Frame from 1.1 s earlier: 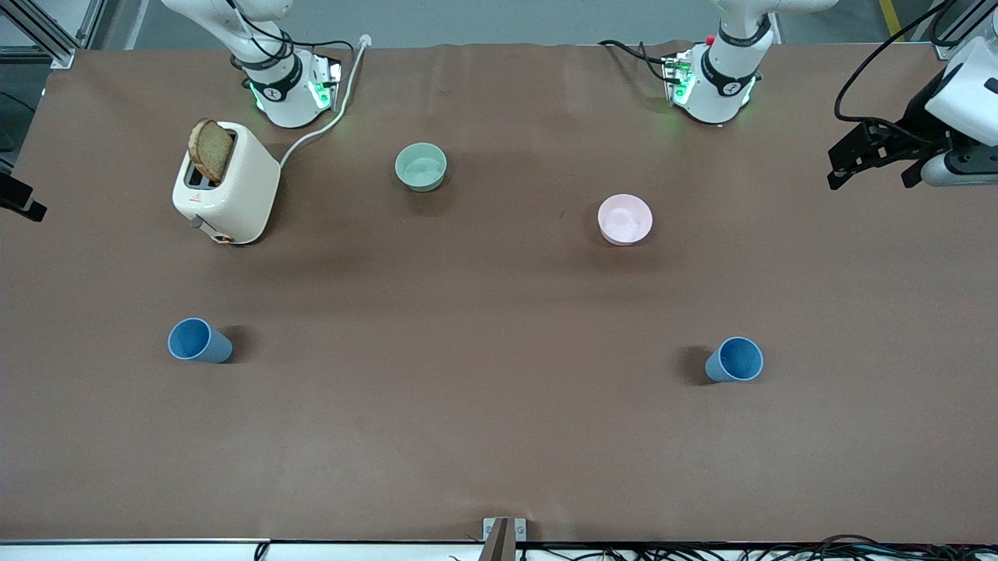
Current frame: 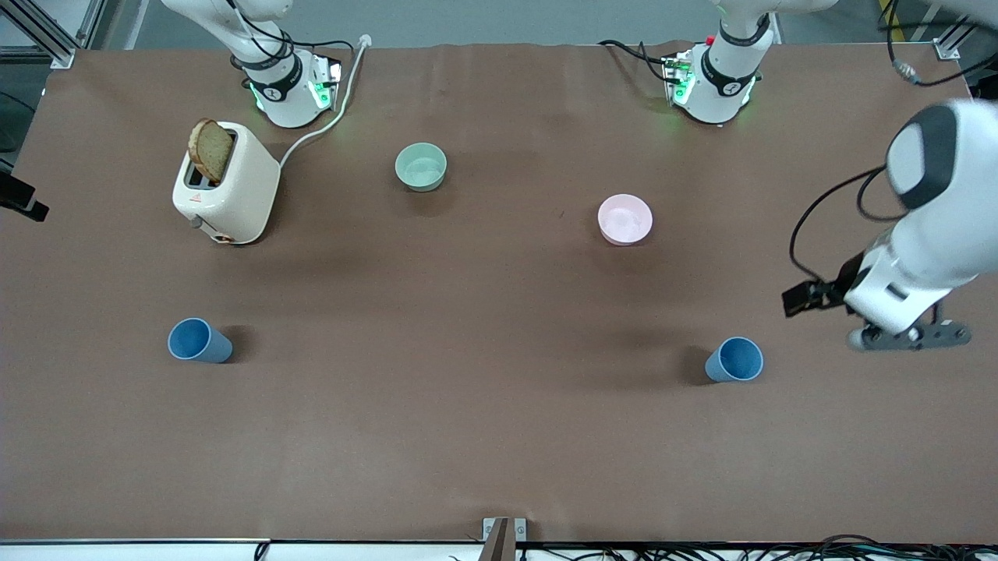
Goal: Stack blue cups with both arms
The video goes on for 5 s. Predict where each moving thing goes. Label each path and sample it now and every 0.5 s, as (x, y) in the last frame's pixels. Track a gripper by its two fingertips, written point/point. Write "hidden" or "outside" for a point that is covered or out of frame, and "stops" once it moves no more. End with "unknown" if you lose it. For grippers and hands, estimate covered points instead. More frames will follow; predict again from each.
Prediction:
blue cup: (734, 362) (734, 362) (734, 362) (697, 347) (609, 312) (522, 277) (485, 272) (484, 284) stops
blue cup: (200, 341) (200, 341) (200, 341) (200, 341) (200, 341) (200, 341) (200, 340) (228, 335) (356, 300) (463, 260) (482, 261)
robot's left gripper: (790, 311)/(846, 308) (765, 359)/(814, 355) (743, 357)/(774, 353) (750, 358)/(752, 358) (658, 323)/(660, 322) (523, 256)/(526, 255) (499, 266)/(501, 265) (489, 289)/(510, 280) (579, 315)/(625, 289) (752, 282)/(813, 260) (798, 229)/(864, 215)
robot's right gripper: outside/(43, 215) outside/(44, 215) (35, 266)/(92, 273) (120, 339)/(167, 344) (143, 345)/(187, 345) (165, 347)/(191, 347) (179, 343)/(182, 343) (203, 339)/(206, 339) (346, 303)/(348, 304) (454, 248)/(456, 249) (461, 261)/(464, 262)

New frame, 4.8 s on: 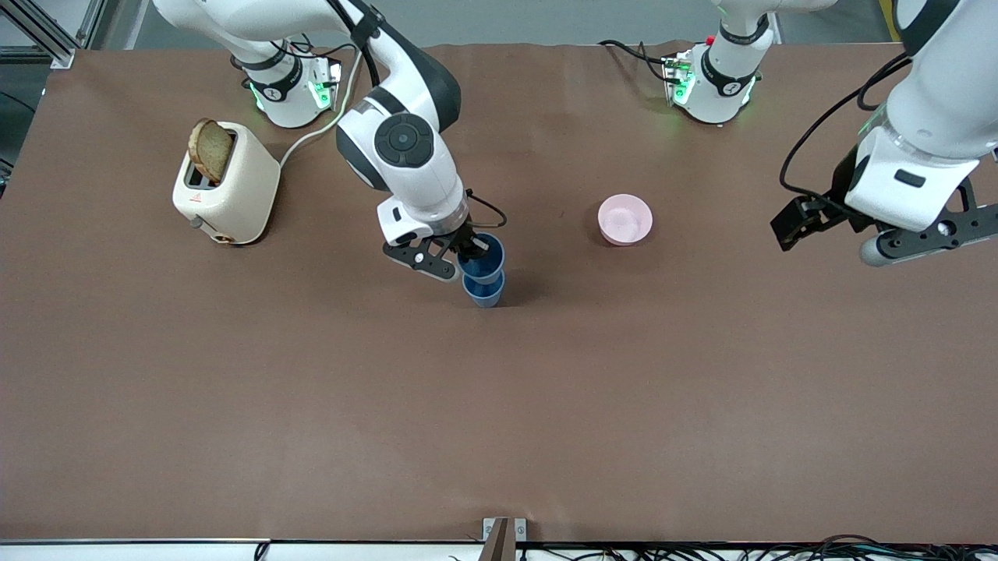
blue cup: (482, 259) (482, 264) (482, 269) (484, 271) (484, 275) stops
robot's left gripper: (785, 243)/(851, 226) (824, 201)/(892, 193) (839, 186)/(908, 181) (835, 187)/(903, 182) (834, 191)/(902, 186) (832, 196)/(900, 192) (831, 196)/(899, 192) (825, 196)/(892, 193) (823, 196)/(891, 194) (824, 197)/(891, 194) (831, 197)/(899, 194)
robot's right gripper: (464, 256)/(466, 257) (463, 263)/(465, 264) (462, 265)/(465, 266) (464, 266)/(466, 266) (466, 265)/(470, 267) (465, 266)/(472, 269) (334, 285)/(372, 302) (113, 269)/(170, 285) (10, 195)/(77, 203) stops

